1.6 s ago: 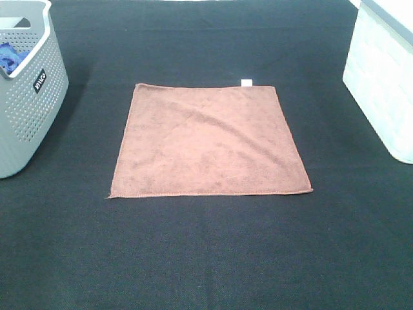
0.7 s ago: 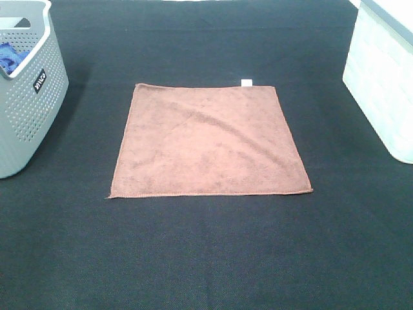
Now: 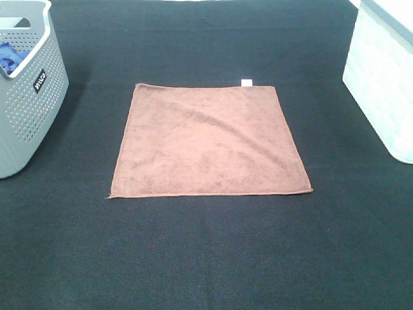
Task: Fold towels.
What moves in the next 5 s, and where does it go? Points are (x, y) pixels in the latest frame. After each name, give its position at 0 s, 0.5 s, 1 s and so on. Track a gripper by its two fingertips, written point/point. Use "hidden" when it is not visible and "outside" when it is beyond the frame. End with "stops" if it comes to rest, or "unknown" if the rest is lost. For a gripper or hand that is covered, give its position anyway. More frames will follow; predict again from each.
left gripper: outside outside outside outside outside outside outside outside (30, 172)/(27, 181) (56, 170)/(45, 182) (87, 168)/(65, 184)
right gripper: outside outside outside outside outside outside outside outside (366, 169)/(368, 180) (340, 168)/(356, 181) (311, 167)/(342, 183)

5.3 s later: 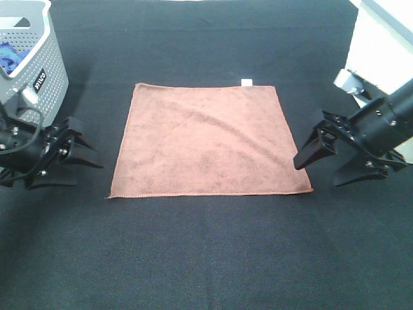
orange towel: (208, 141) (208, 141) (208, 141) (209, 141) (211, 142) (213, 142) (209, 162) (207, 153) (209, 118) (210, 123) (210, 126)
left gripper: (103, 167)/(76, 185) (116, 170)/(91, 187) (130, 173)/(105, 189) (145, 171)/(120, 185) (150, 176)/(138, 184) (137, 182)/(133, 186) (116, 209)/(111, 212) (118, 175)/(115, 177) (128, 97)/(125, 101) (139, 102)/(135, 106) (138, 102)/(121, 109)
right gripper: (296, 167)/(335, 184) (290, 166)/(327, 181) (284, 164)/(319, 177) (272, 161)/(305, 175) (274, 169)/(291, 176) (291, 172)/(294, 176) (299, 194)/(302, 199) (294, 165)/(298, 168) (286, 91)/(289, 94) (280, 105)/(284, 108) (277, 109)/(296, 114)

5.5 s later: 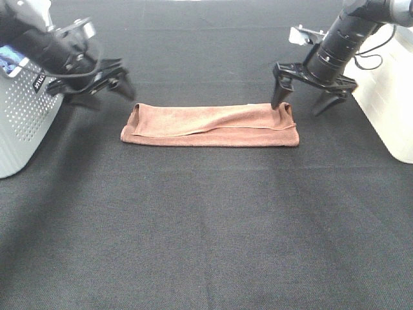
orange towel: (210, 126) (211, 126) (211, 126) (211, 126) (210, 126) (211, 126) (210, 125) (196, 118) (178, 110) (198, 118) (214, 124)
left gripper: (134, 98)/(100, 108) (139, 106)/(115, 113) (143, 113)/(131, 118) (148, 119)/(142, 123) (146, 111)/(117, 121) (151, 119)/(127, 130) (145, 119)/(140, 122) (130, 93)/(126, 96) (130, 64)/(126, 67) (191, 86)/(187, 89) (244, 95)/(234, 102)

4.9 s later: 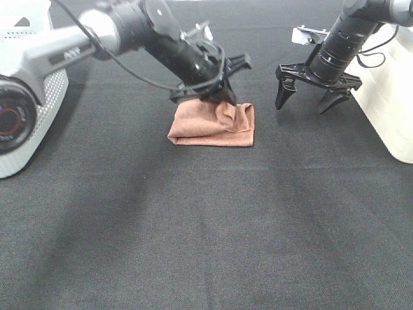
orange towel: (212, 124) (217, 123) (217, 123) (217, 123) (220, 124) stops
left gripper: (236, 101)/(232, 105) (258, 82)/(235, 96) (205, 66)/(185, 80) (196, 70)/(177, 84) (196, 73)/(177, 86) (194, 74)/(175, 86) (184, 67)/(162, 76) (147, 38)/(119, 39) outside outside outside
right gripper: (277, 108)/(319, 112) (271, 106)/(312, 113) (235, 85)/(276, 101) (205, 93)/(231, 120) (220, 108)/(247, 129) (243, 107)/(274, 124) (264, 95)/(299, 109) (277, 58)/(317, 72) (322, 27)/(377, 35) (359, 62)/(384, 77) outside

